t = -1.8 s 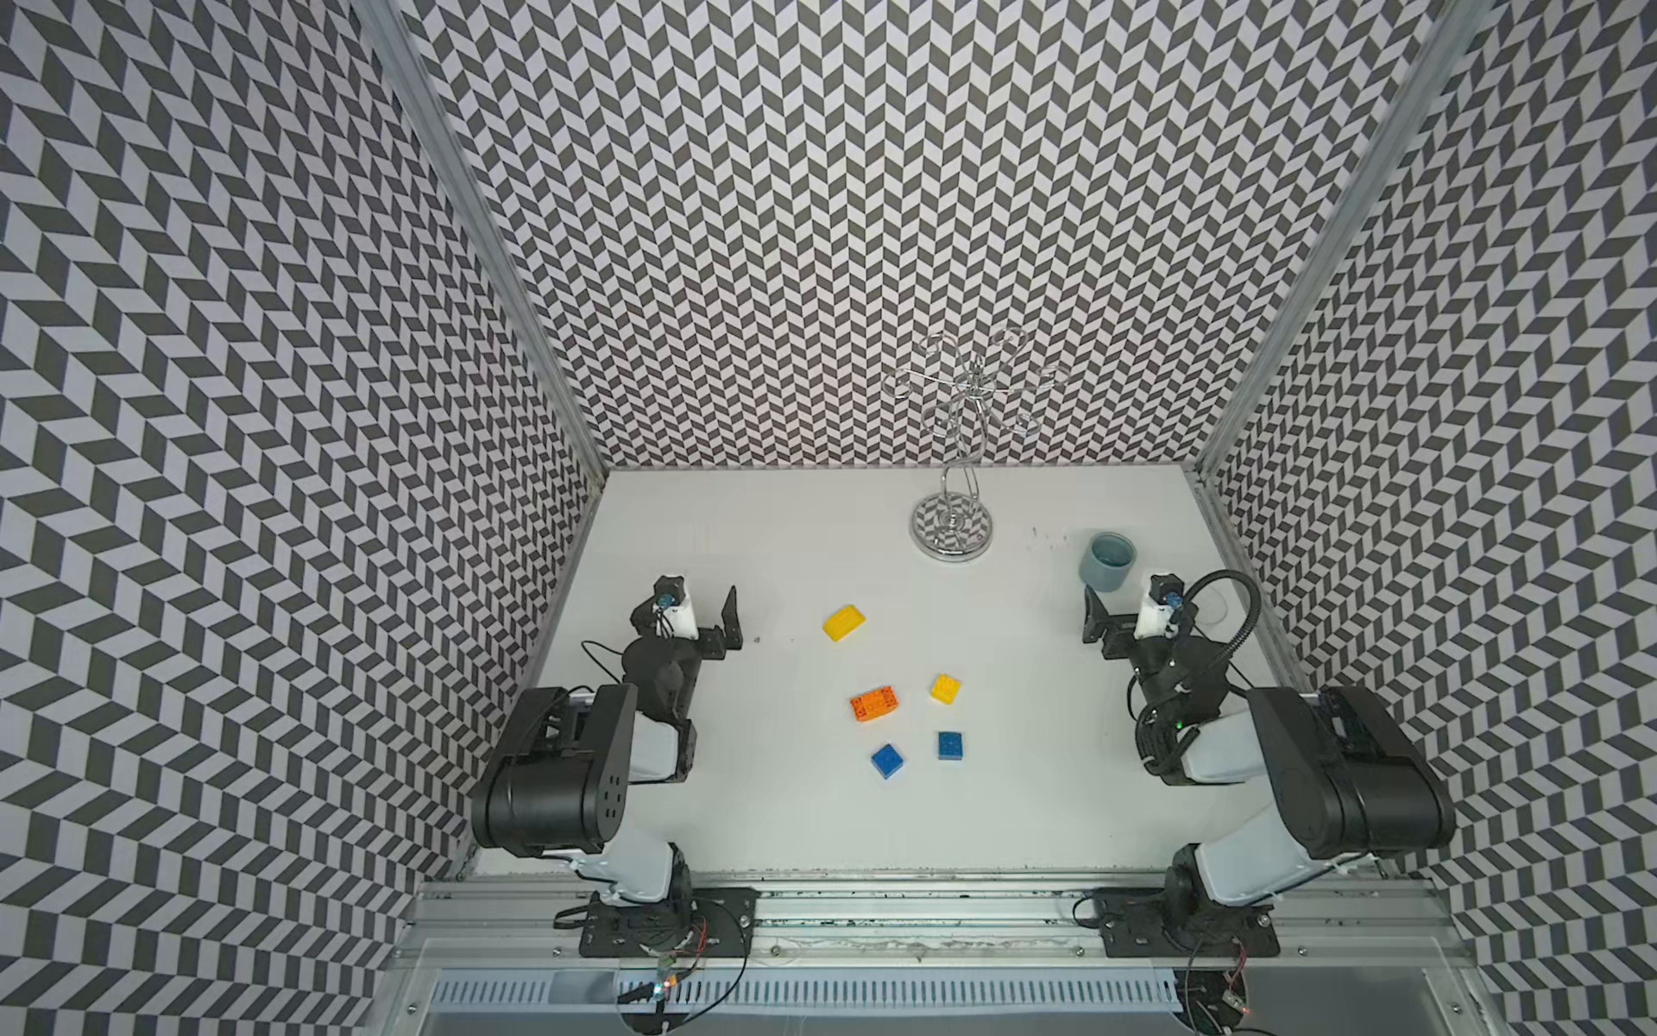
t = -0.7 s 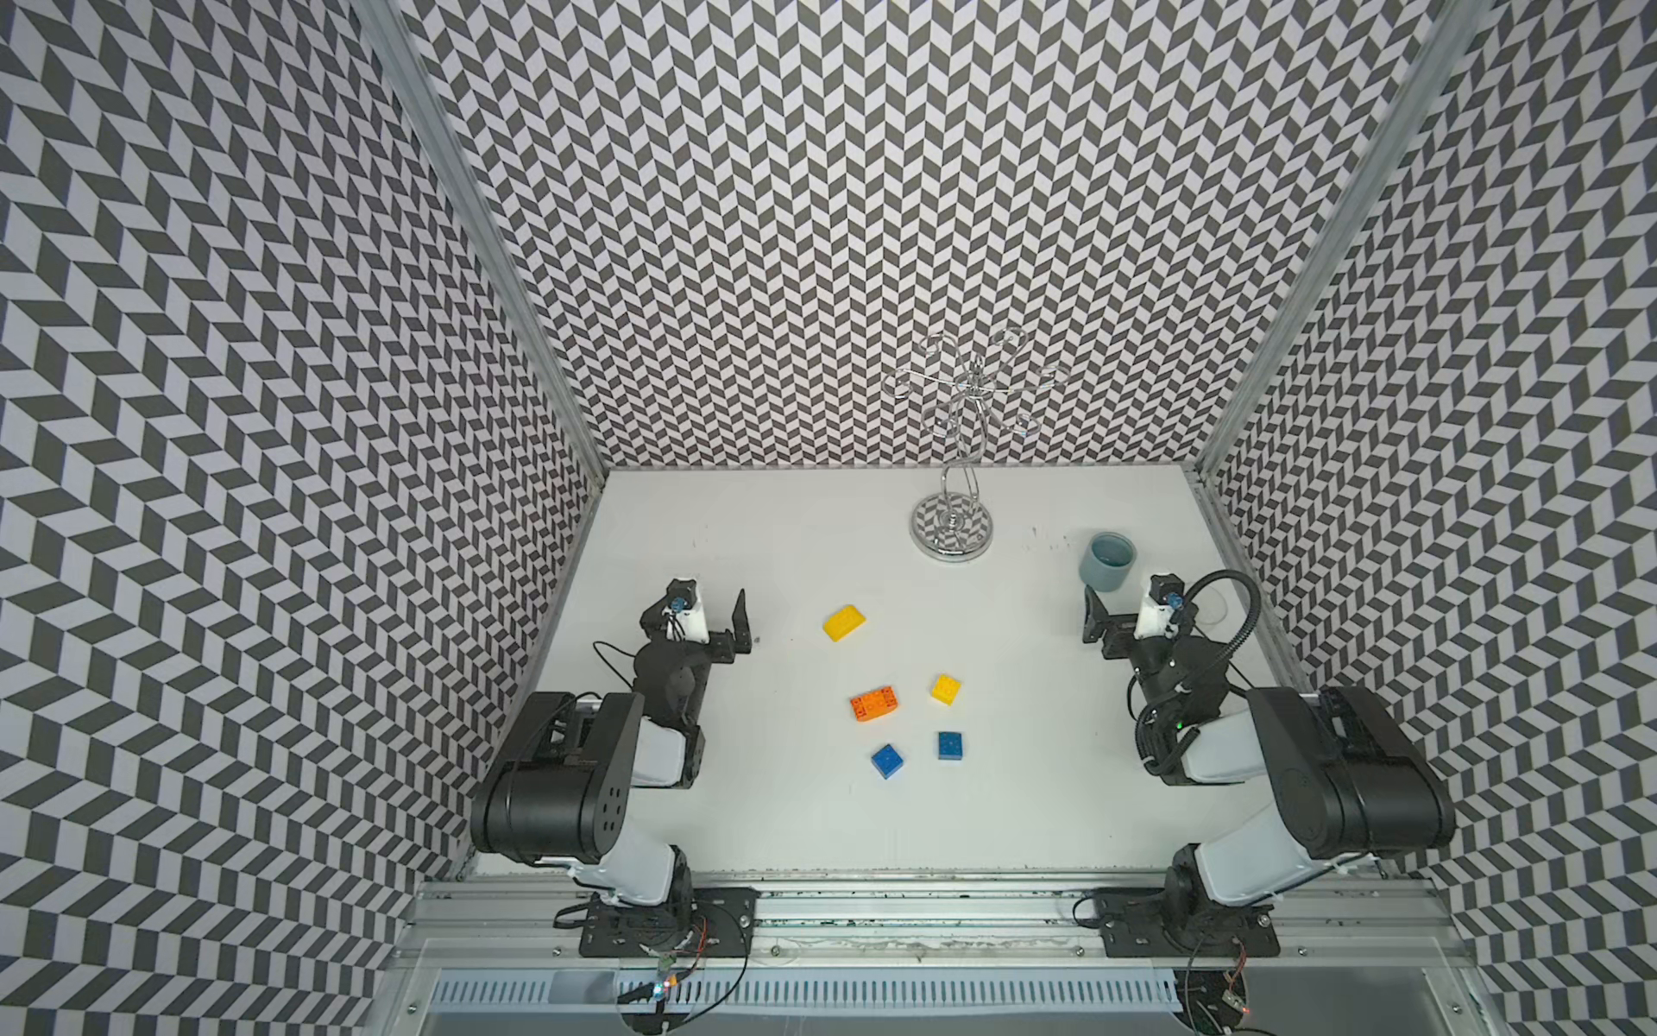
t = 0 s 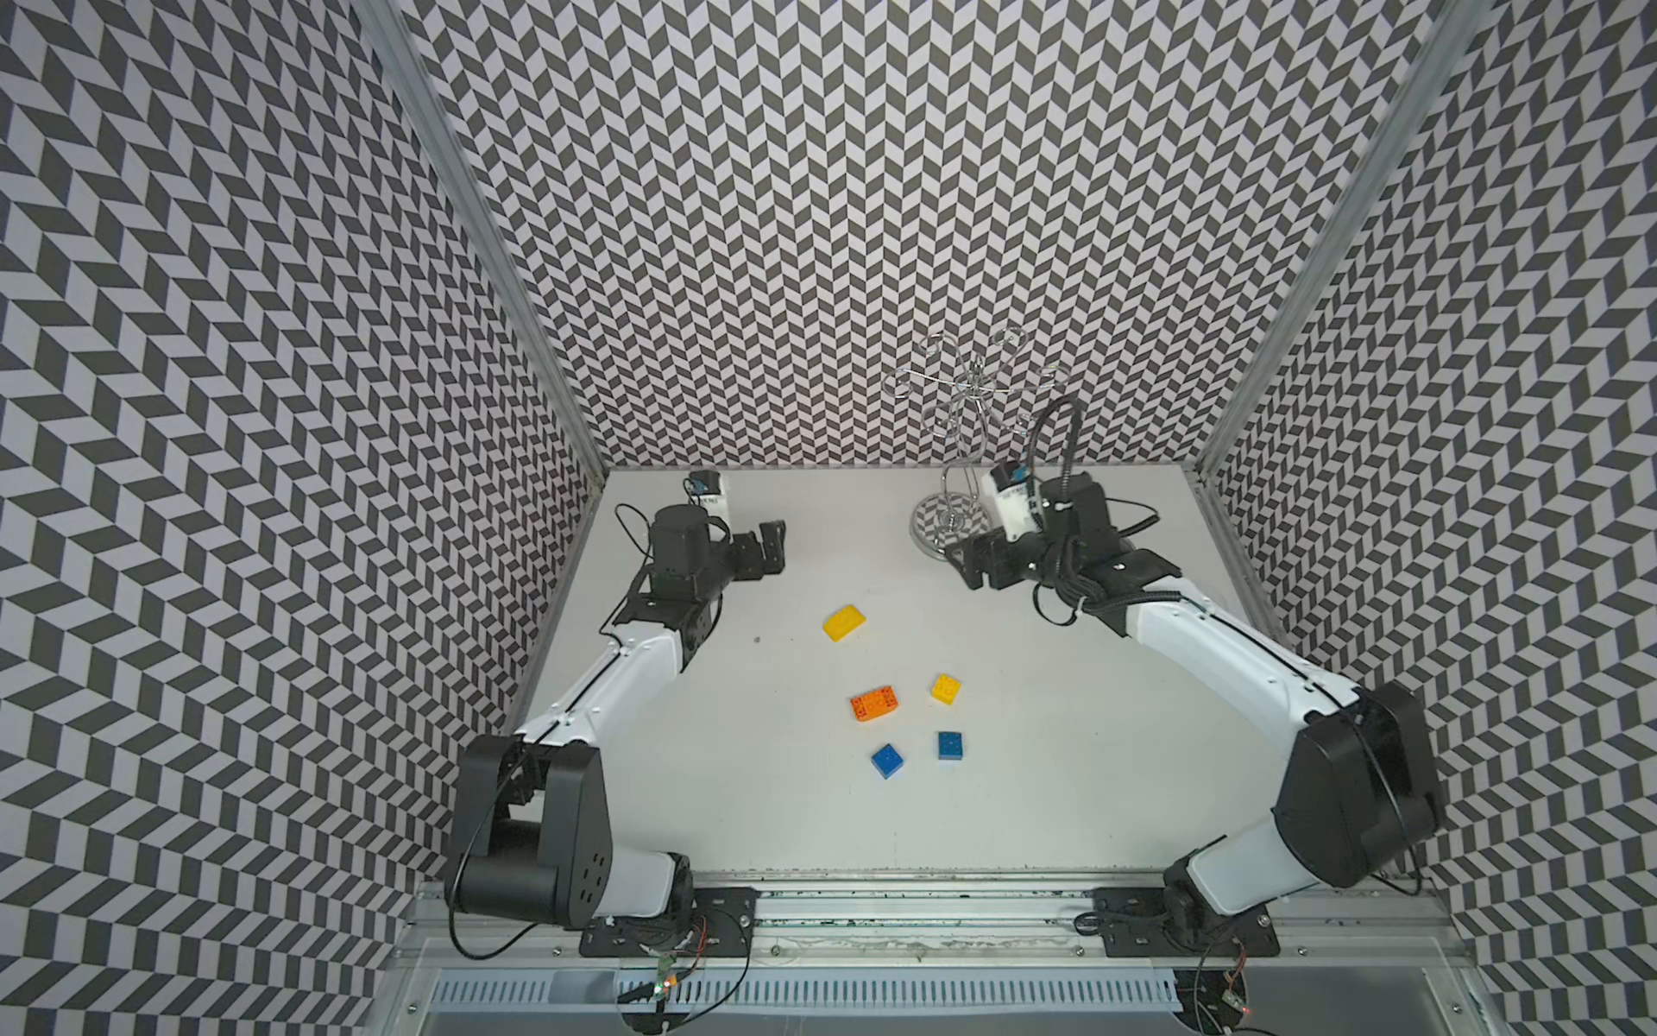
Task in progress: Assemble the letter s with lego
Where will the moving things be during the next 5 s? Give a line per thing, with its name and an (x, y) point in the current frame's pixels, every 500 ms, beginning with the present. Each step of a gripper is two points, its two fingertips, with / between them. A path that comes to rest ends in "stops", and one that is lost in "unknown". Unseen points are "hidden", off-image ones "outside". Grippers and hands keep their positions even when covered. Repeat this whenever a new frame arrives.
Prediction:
small dark blue lego brick: (950, 746) (950, 746) hidden hidden hidden hidden hidden hidden hidden hidden (914, 645)
left gripper: (784, 523)/(761, 523) (857, 666)/(847, 655) (854, 676)/(847, 663) (853, 679)/(845, 666) (852, 682)/(844, 669) (852, 687)/(844, 674) (863, 704)/(853, 690) (894, 725)/(873, 709) (903, 721)/(880, 704) (900, 692)/(876, 689) (888, 671)/(873, 669)
right gripper: (945, 552)/(979, 539) (932, 723)/(940, 697) (937, 769)/(942, 733) (939, 763)/(942, 733) (940, 758)/(942, 733) (940, 755)/(942, 731) (937, 715)/(936, 692) (950, 668)/(950, 645) (950, 665)/(953, 642) (941, 651)/(949, 631) (914, 653)/(927, 635)

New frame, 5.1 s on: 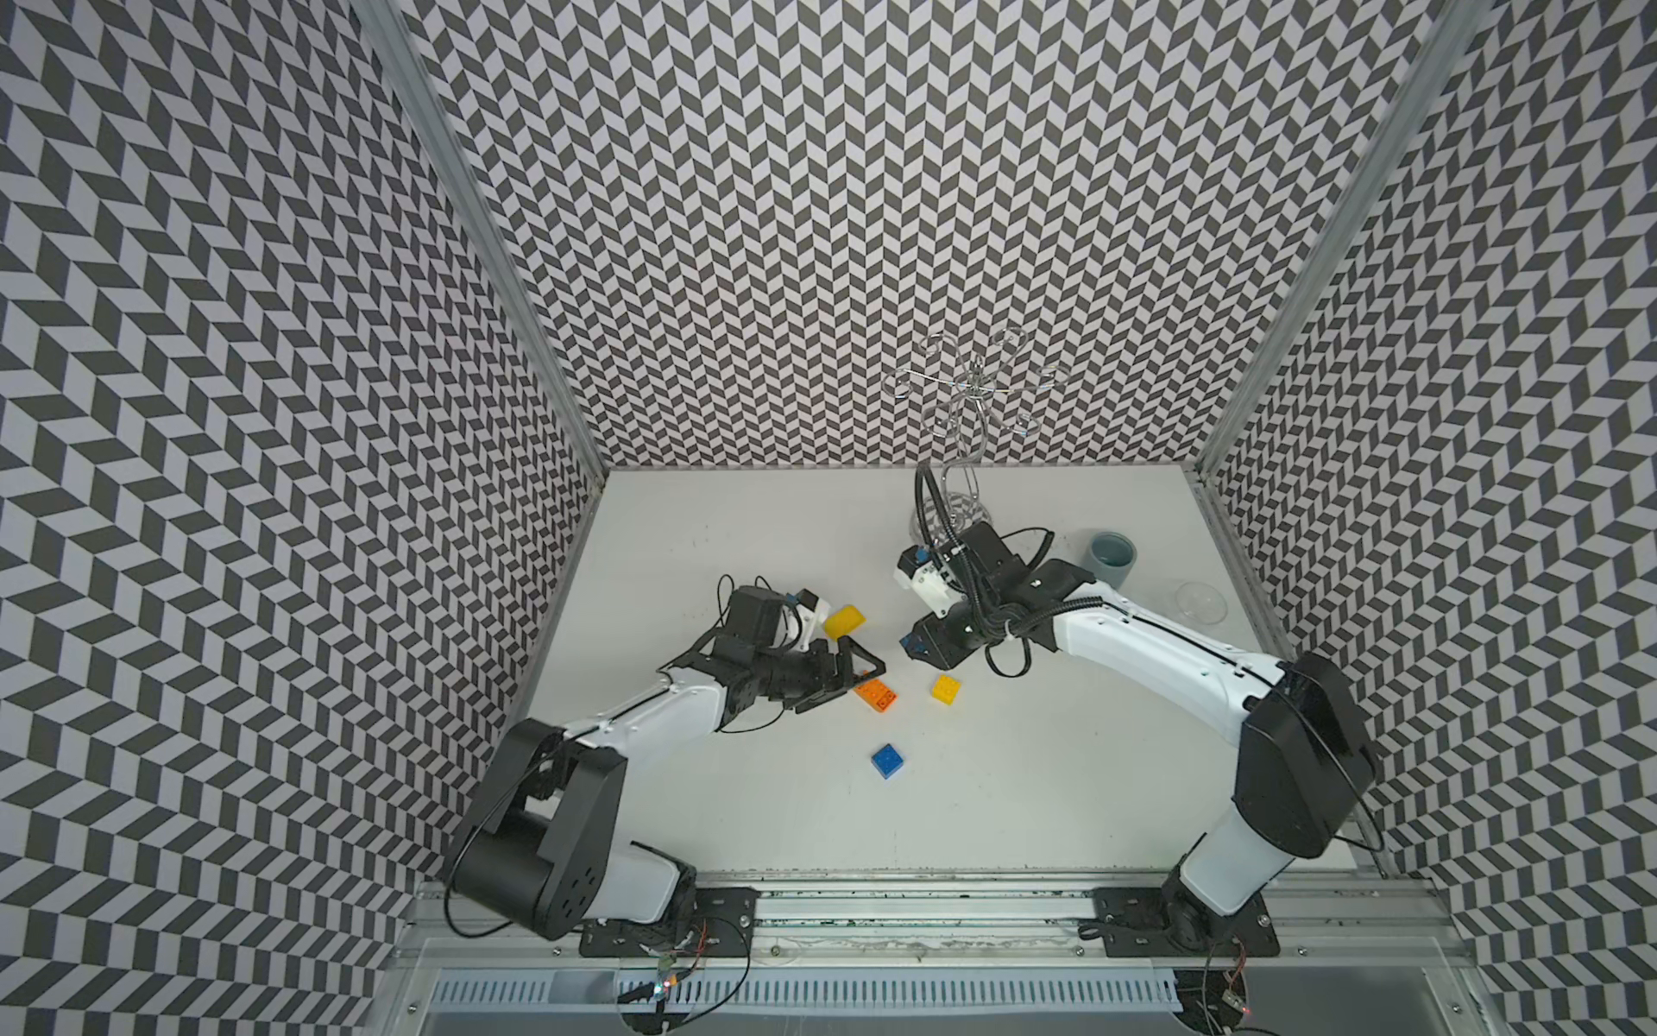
left gripper: (886, 668)/(873, 666) (831, 635)/(821, 635) (821, 632)/(810, 632) (821, 634)/(810, 632) (821, 635)/(810, 632) (820, 635)/(809, 632) (818, 634)/(808, 632) (816, 633)/(806, 630) (816, 632)/(805, 629) (824, 633)/(813, 631) (840, 634)/(828, 633)
right gripper: (909, 655)/(922, 637) (883, 704)/(898, 686) (875, 697)/(891, 681) (875, 698)/(891, 681) (874, 698)/(890, 680) (872, 696)/(888, 679) (870, 695)/(888, 679) (872, 698)/(888, 679) (873, 699)/(888, 679) (888, 701)/(902, 679) (917, 704)/(929, 679)

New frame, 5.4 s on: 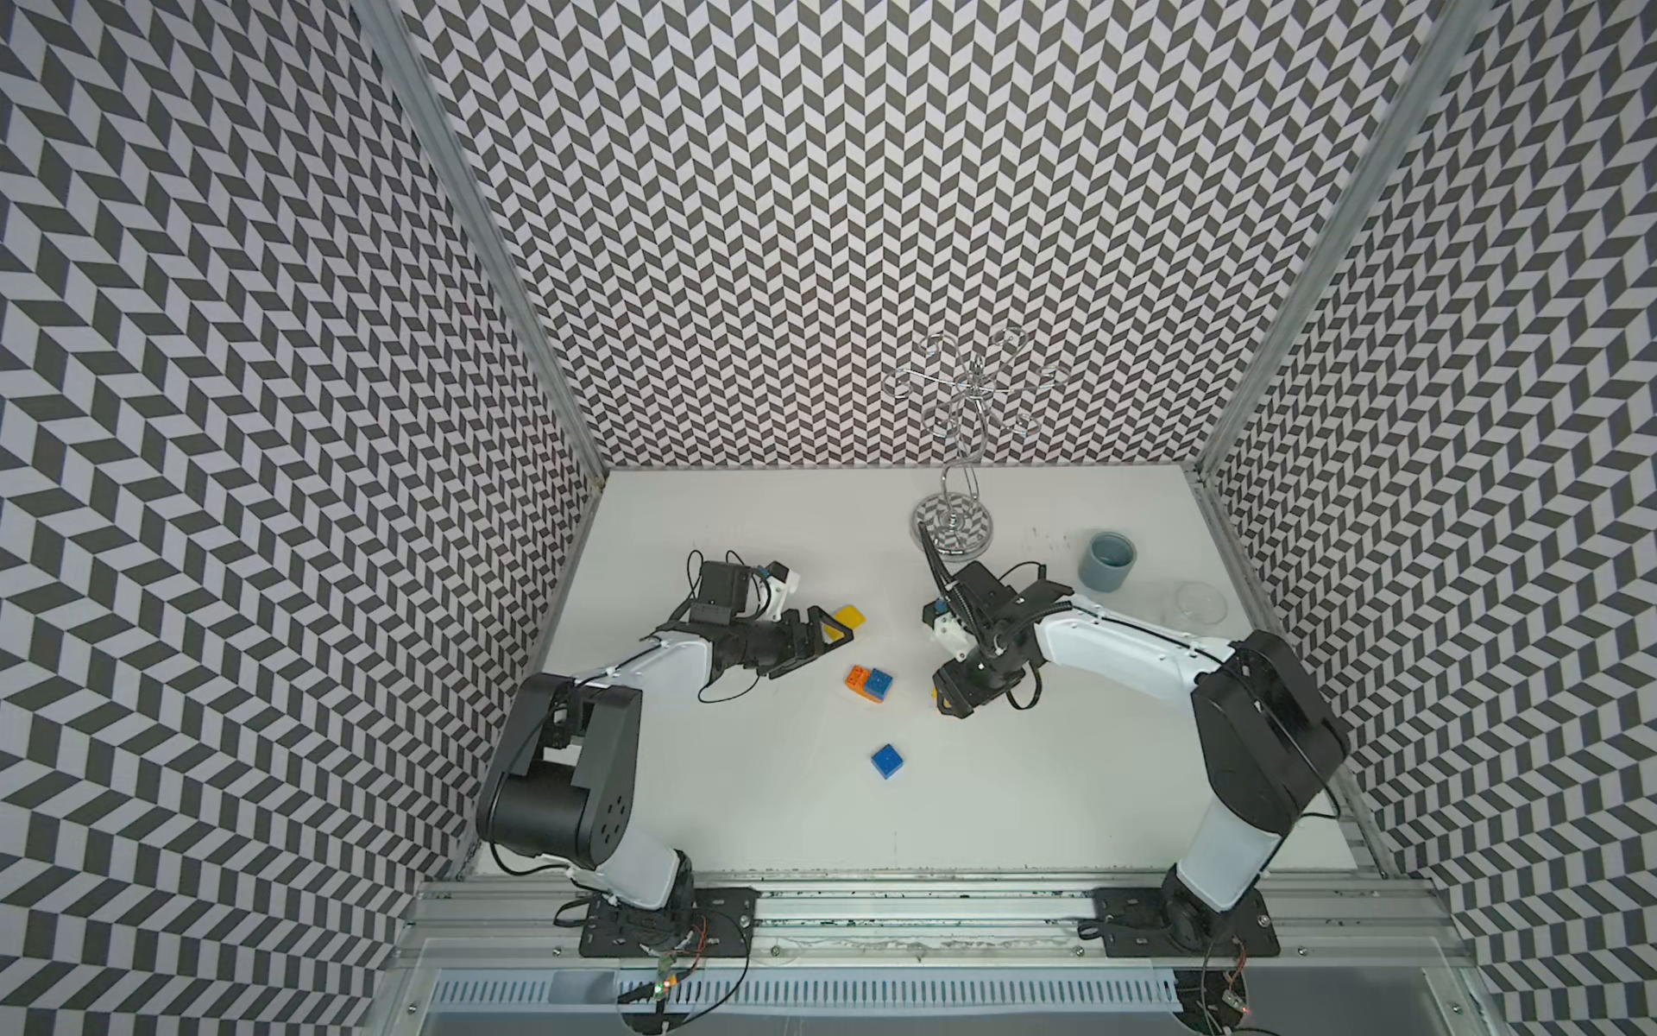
left gripper: (854, 635)/(841, 635) (850, 637)/(839, 635) (845, 635)/(835, 635) (842, 639)/(832, 637) (834, 644)/(824, 642) (826, 649)/(816, 646) stops
right gripper: (942, 707)/(953, 679) (938, 703)/(951, 681) (935, 696)/(948, 677) (937, 690)/(950, 672) (900, 730)/(918, 714) (873, 761)/(893, 746) stops

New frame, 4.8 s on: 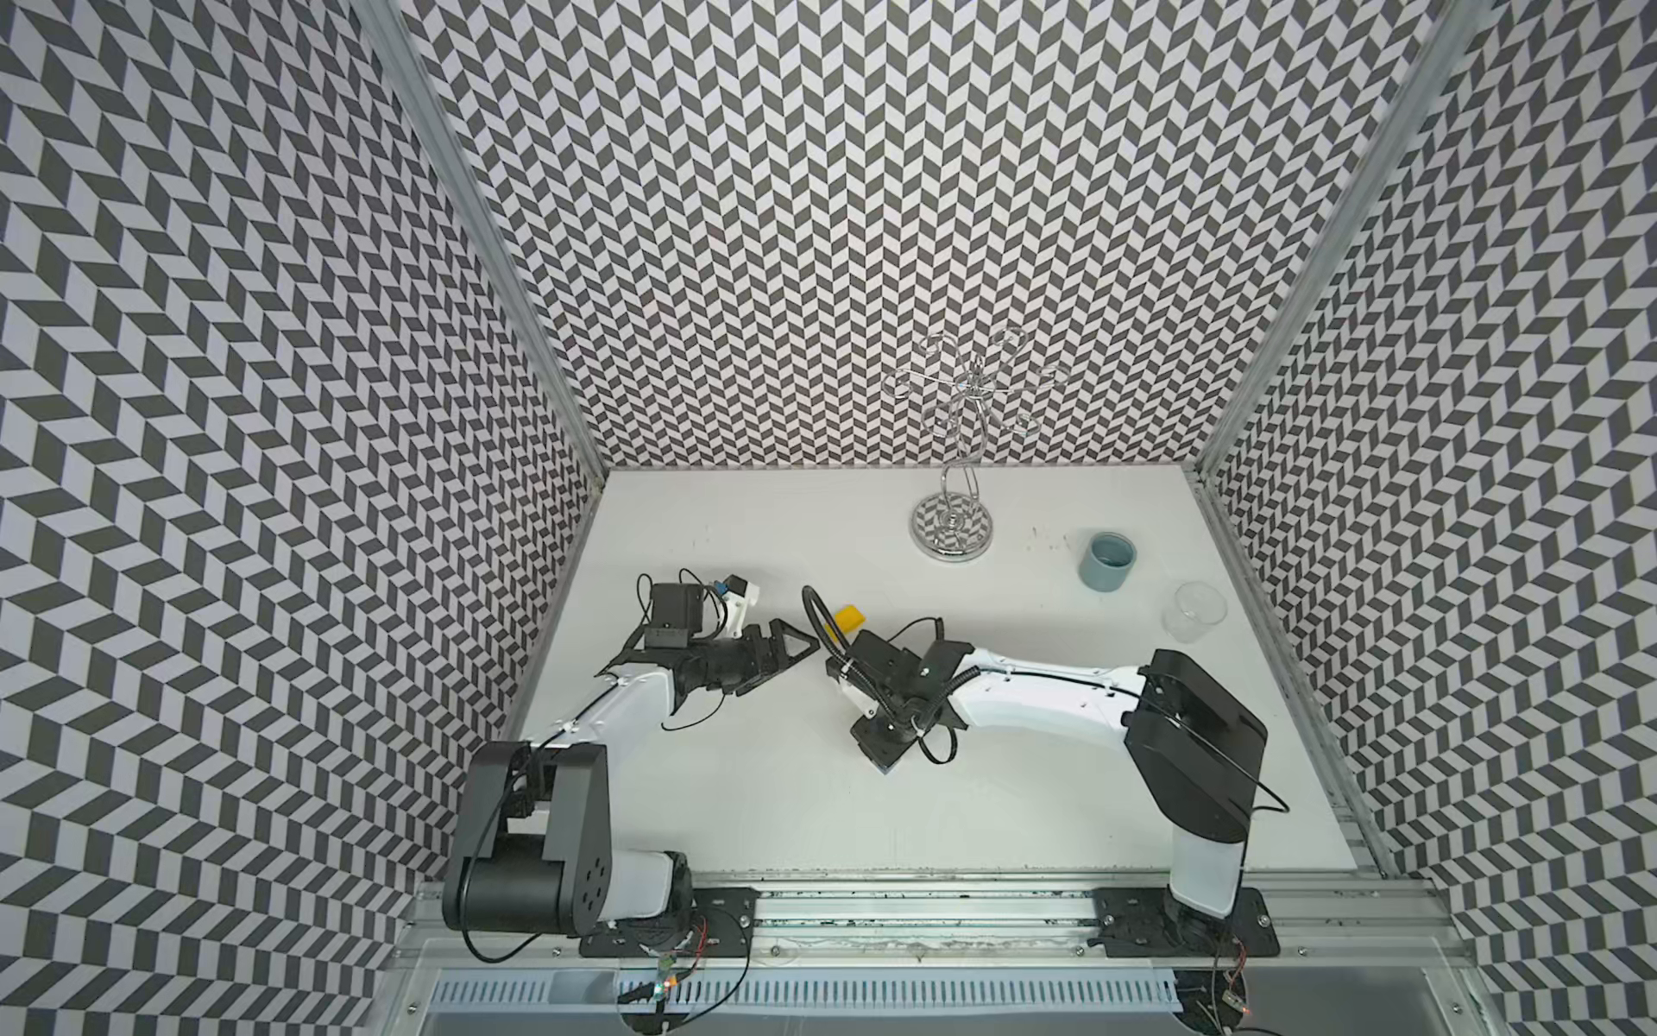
right gripper: (870, 756)/(891, 741) (895, 744)/(914, 728) (930, 728)/(948, 710) (932, 733)/(953, 715) (936, 739)/(957, 721) (918, 714)/(936, 697) (899, 689)/(916, 673) (882, 672)/(897, 657) (869, 678)/(885, 663) stops

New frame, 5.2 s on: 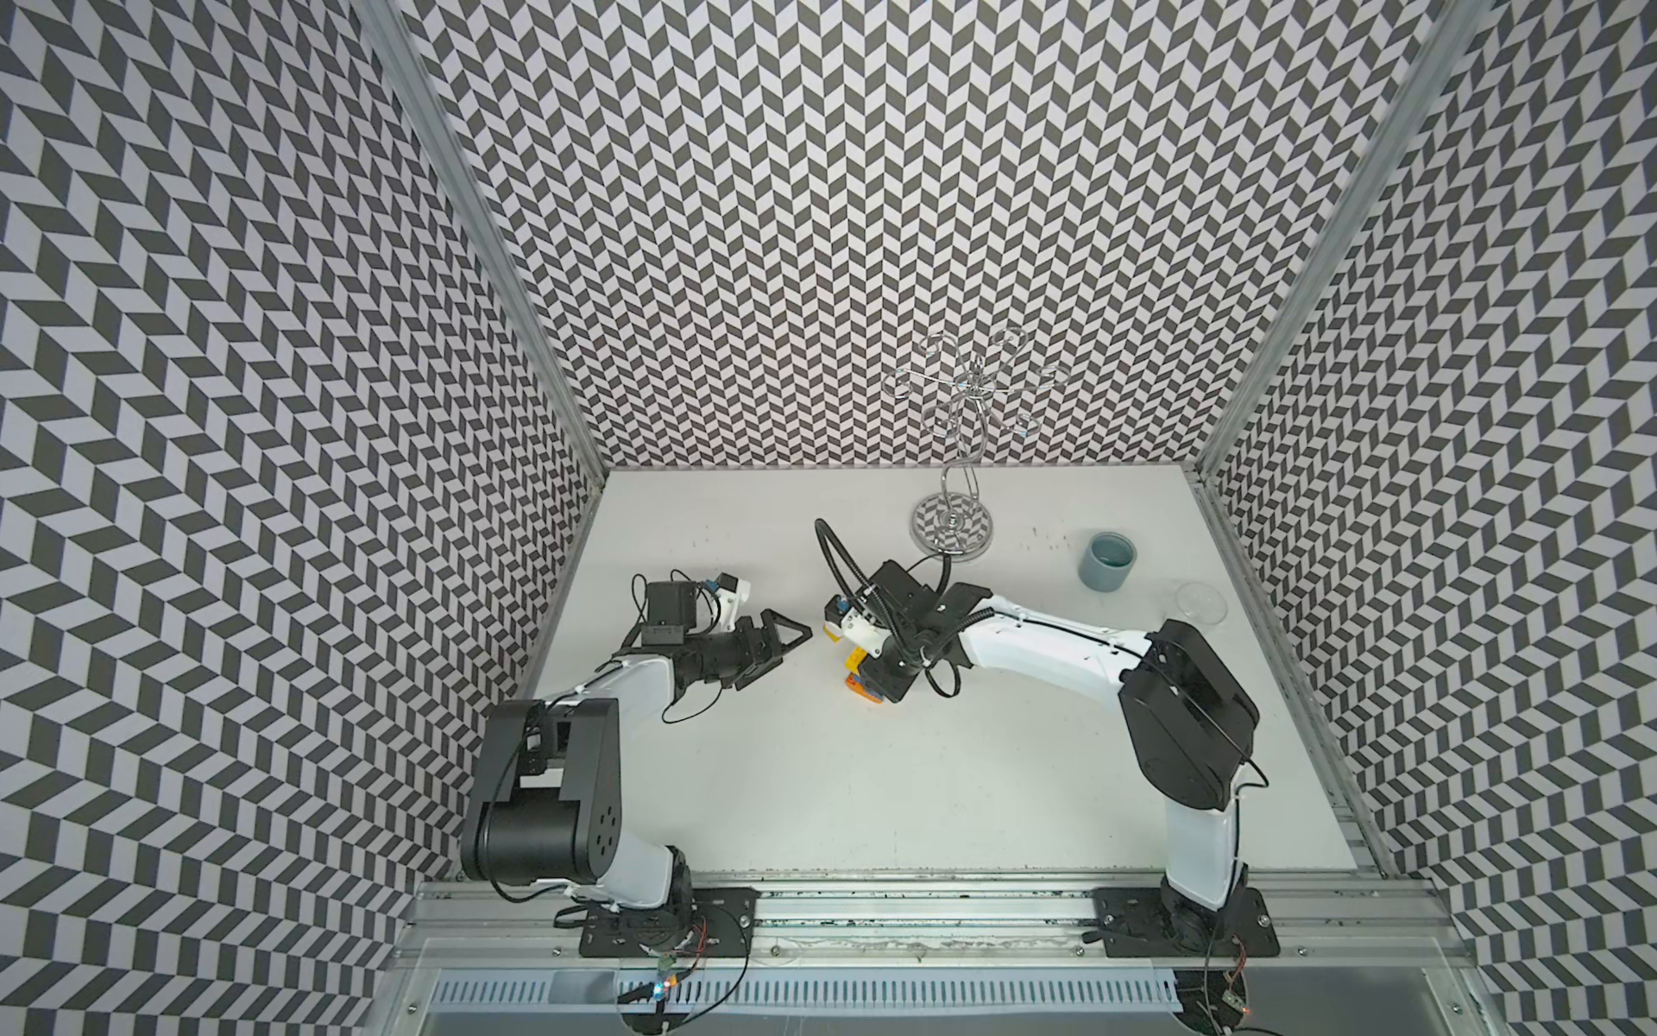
small yellow lego brick: (860, 663) (860, 667) (864, 664) (869, 655) (870, 659) (870, 662) (868, 659) (872, 645) (909, 617) (924, 609) (908, 610)
small bright blue lego brick: hidden hidden hidden hidden hidden hidden hidden (874, 658) (908, 634) (922, 627) (905, 628)
left gripper: (813, 632)/(784, 655) (813, 632)/(784, 655) (813, 632)/(784, 655) (813, 632)/(784, 655) (813, 632)/(784, 657) (813, 633)/(784, 659) (813, 635)/(785, 661) (820, 642)/(795, 669) (856, 668)/(832, 700) (879, 668)/(853, 702) (859, 637)/(830, 670)
right gripper: (860, 681)/(875, 666) (862, 685)/(877, 670) (864, 684)/(880, 667) (869, 675)/(884, 659) (872, 678)/(887, 662) (871, 680)/(887, 665) (868, 678)/(884, 662) (872, 666)/(887, 651) (906, 644)/(921, 628) (919, 637)/(935, 622) (902, 639)/(917, 622)

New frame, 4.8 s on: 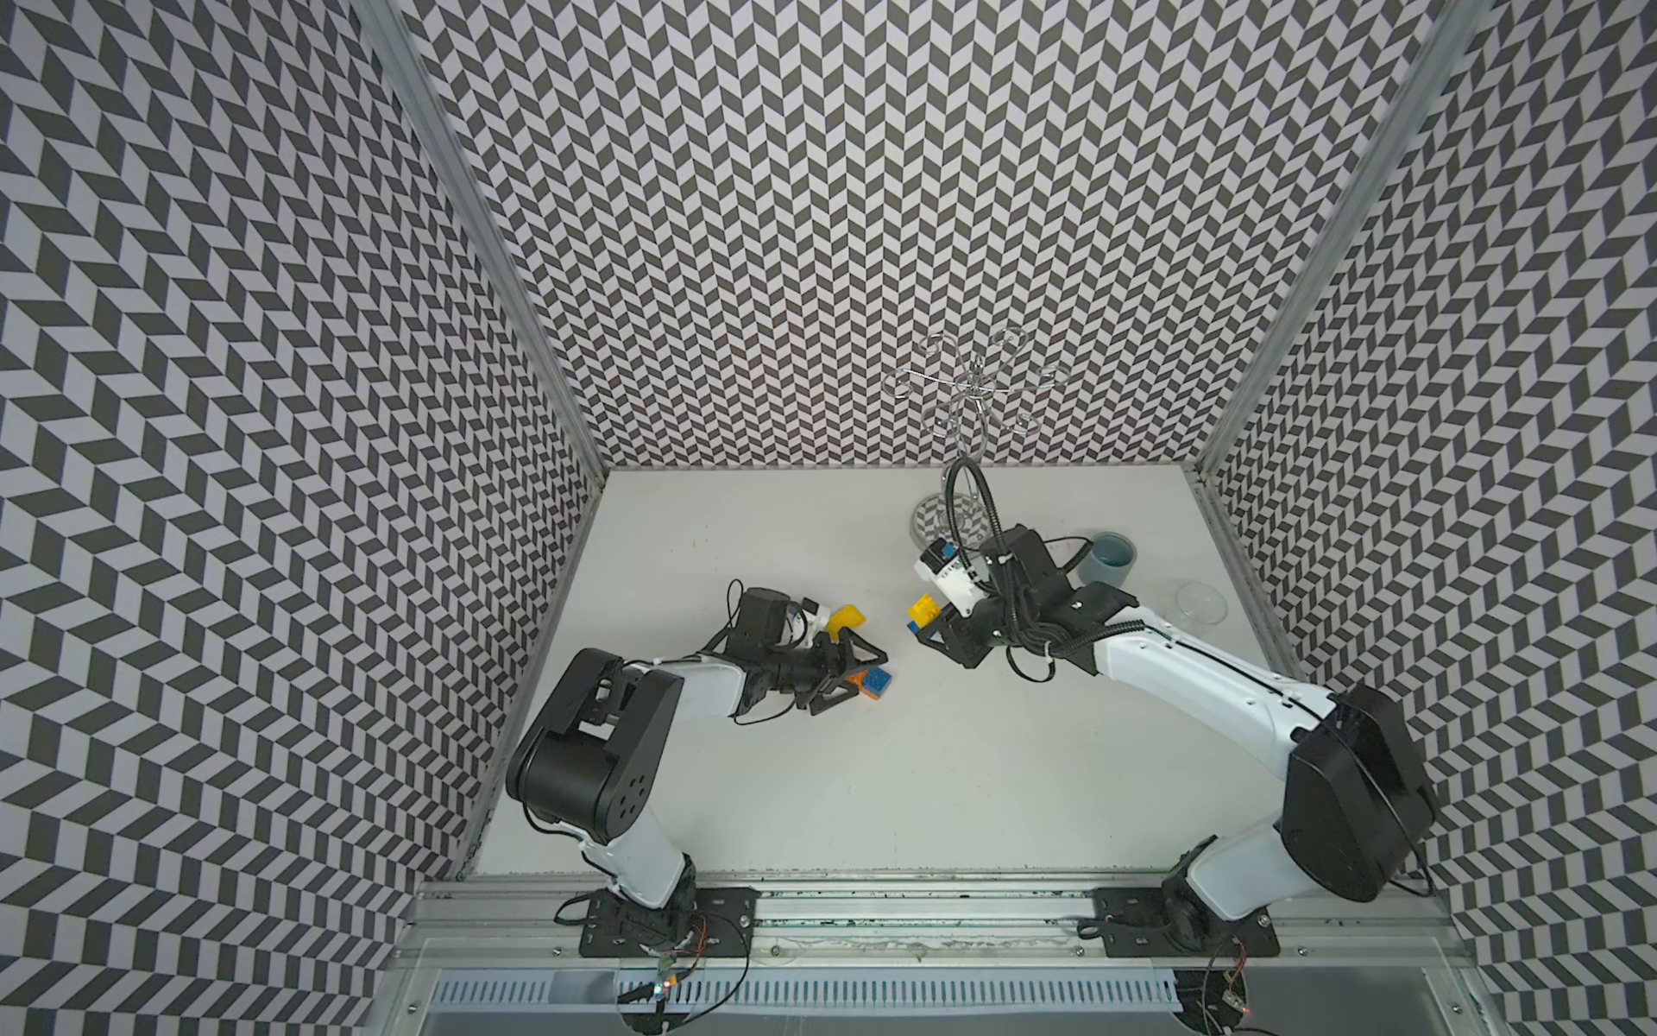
small yellow lego brick: (924, 611) (883, 609) (860, 653) (862, 655) hidden hidden hidden (862, 655) hidden hidden (854, 650)
small bright blue lego brick: (922, 629) (880, 627) hidden hidden hidden hidden hidden hidden hidden hidden hidden
left gripper: (888, 658)/(860, 692) (816, 606)/(784, 637) (800, 606)/(769, 635) stops
right gripper: (919, 640)/(935, 624) (875, 637)/(891, 619) (854, 679)/(873, 663) stops

